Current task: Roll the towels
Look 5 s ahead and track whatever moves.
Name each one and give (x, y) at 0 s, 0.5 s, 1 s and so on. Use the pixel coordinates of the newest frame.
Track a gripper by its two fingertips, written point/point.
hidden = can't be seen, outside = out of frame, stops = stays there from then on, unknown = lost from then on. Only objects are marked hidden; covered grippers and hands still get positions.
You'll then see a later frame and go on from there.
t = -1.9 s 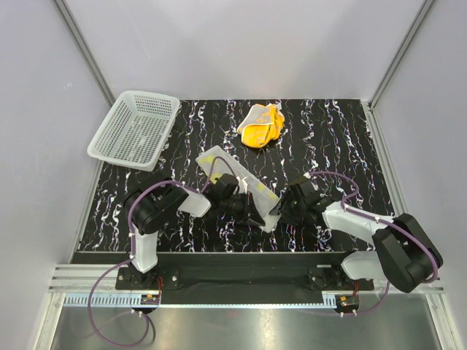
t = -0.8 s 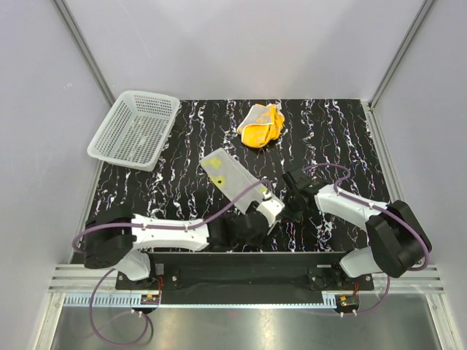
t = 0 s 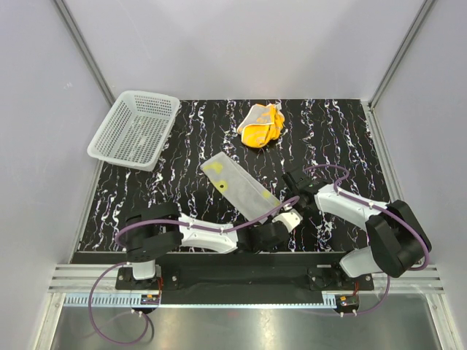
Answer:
robot's left gripper: (274, 233)/(276, 235) (275, 233)/(276, 234) (270, 231)/(271, 232) (272, 226)/(273, 226) (268, 228)/(271, 227) (265, 226)/(268, 225) (265, 226)/(270, 223) (259, 215)/(275, 224) (260, 225)/(276, 240) (270, 231)/(271, 231) (270, 228)/(271, 228)
robot's right gripper: (277, 223)/(278, 223) (275, 213)/(288, 219) (284, 204)/(300, 212) (272, 213)/(285, 220) (271, 214)/(284, 221) (274, 219)/(285, 227) (276, 218)/(278, 220) (277, 219)/(279, 220) (277, 220)/(279, 222) (277, 221)/(279, 223) (276, 215)/(291, 223)

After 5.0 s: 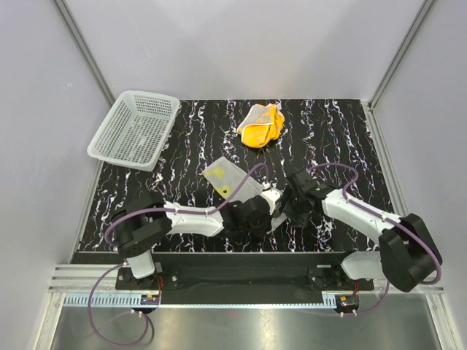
robot's left gripper: (270, 228)/(270, 228) (270, 228)/(271, 228) (272, 221)/(272, 220) (268, 226)/(268, 226) (267, 225)/(268, 225) (267, 225)/(267, 225) (255, 222)/(264, 219) (256, 217)/(267, 225) (265, 227)/(275, 237) (268, 227)/(274, 233) (271, 229)/(271, 229)
robot's right gripper: (275, 216)/(290, 224) (282, 204)/(298, 212) (276, 215)/(290, 224) (271, 209)/(284, 219) (271, 211)/(283, 220) (272, 212)/(277, 216) (273, 211)/(276, 213) (272, 213)/(275, 215) stops

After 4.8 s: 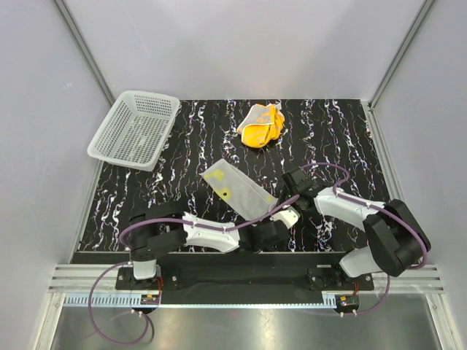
robot's left gripper: (270, 229)/(270, 229) (268, 229)/(268, 229) (274, 234)/(274, 234) (268, 224)/(268, 224) (268, 216)/(268, 216) (262, 222)/(262, 222) (261, 219)/(261, 219) (260, 220)/(261, 217) (255, 223)/(258, 216) (258, 204)/(269, 206) (255, 224)/(268, 234)
robot's right gripper: (272, 215)/(274, 216) (273, 213)/(290, 221) (286, 191)/(309, 203) (277, 205)/(296, 216) (272, 203)/(289, 215) (267, 206)/(285, 217) (265, 212)/(281, 222) (269, 214)/(274, 216) (273, 214)/(276, 216) (276, 215)/(279, 216) (275, 218)/(278, 219)

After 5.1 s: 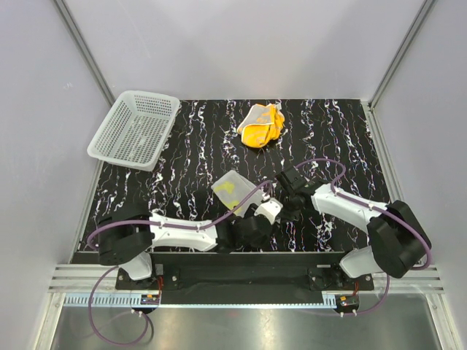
robot's left gripper: (257, 223)/(270, 234) (266, 228)/(271, 232) (267, 228)/(268, 228) (261, 227)/(262, 227) (256, 224)/(257, 224) (256, 223)/(256, 223) (255, 224)/(255, 224) (256, 225)/(256, 225) (244, 222)/(255, 218) (247, 217)/(260, 226) (255, 230)/(266, 241)
robot's right gripper: (275, 219)/(278, 220) (275, 220)/(278, 221) (270, 216)/(287, 222) (278, 193)/(301, 203) (275, 203)/(294, 213) (266, 206)/(282, 218) (261, 211)/(277, 221) (259, 212)/(270, 219) (263, 215)/(266, 217) stops

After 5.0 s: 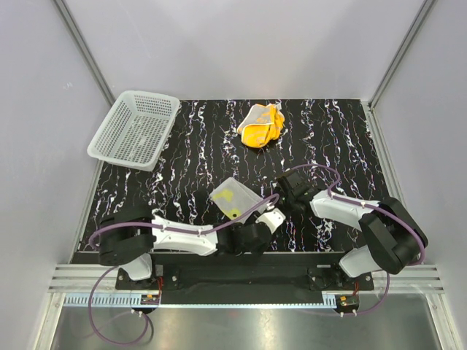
grey towel with yellow print: (243, 205) (243, 205) (243, 205) (246, 206) (249, 210) (250, 212) (247, 210) (246, 209) (243, 207) stops
robot's left gripper: (256, 229)/(266, 241) (258, 229)/(264, 234) (257, 230)/(262, 234) (259, 233)/(260, 233) (264, 236)/(264, 236) (262, 237)/(262, 237) (259, 226)/(259, 226) (254, 227)/(254, 227) (255, 222)/(255, 222) (251, 222)/(251, 222) (250, 222)/(251, 221)
robot's right gripper: (262, 217)/(265, 219) (263, 218)/(266, 219) (263, 218)/(266, 220) (262, 218)/(272, 223) (273, 207)/(296, 216) (281, 193)/(302, 205) (269, 206)/(286, 216) (266, 207)/(281, 217) (257, 214)/(273, 223) (255, 210)/(269, 218) (254, 212)/(262, 216)

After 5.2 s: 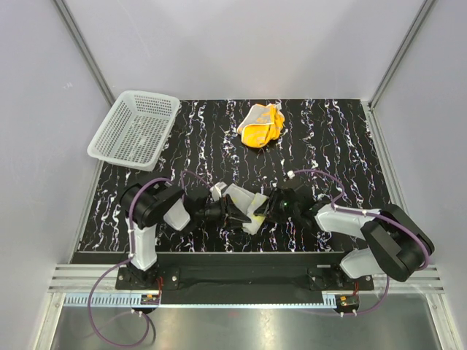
grey towel with yellow print: (242, 208) (244, 208) (245, 209) (246, 209) (246, 209) (254, 211) (263, 214) (264, 214) (258, 209) (255, 208) (254, 209)
robot's left gripper: (248, 224)/(251, 220) (236, 208)/(245, 207) (248, 223)/(261, 233) (251, 224)/(265, 237) (251, 229)/(254, 231) (253, 229)/(255, 232) (257, 234)/(260, 236) (256, 233)/(258, 234) (252, 227)/(254, 227) stops
robot's right gripper: (255, 212)/(261, 216) (260, 213)/(265, 216) (261, 216)/(266, 219) (261, 216)/(266, 219) (261, 217)/(266, 220) (260, 214)/(280, 224) (281, 195)/(303, 207) (275, 196)/(294, 207) (266, 203)/(281, 213) (260, 205)/(274, 216) (257, 208)/(267, 216)

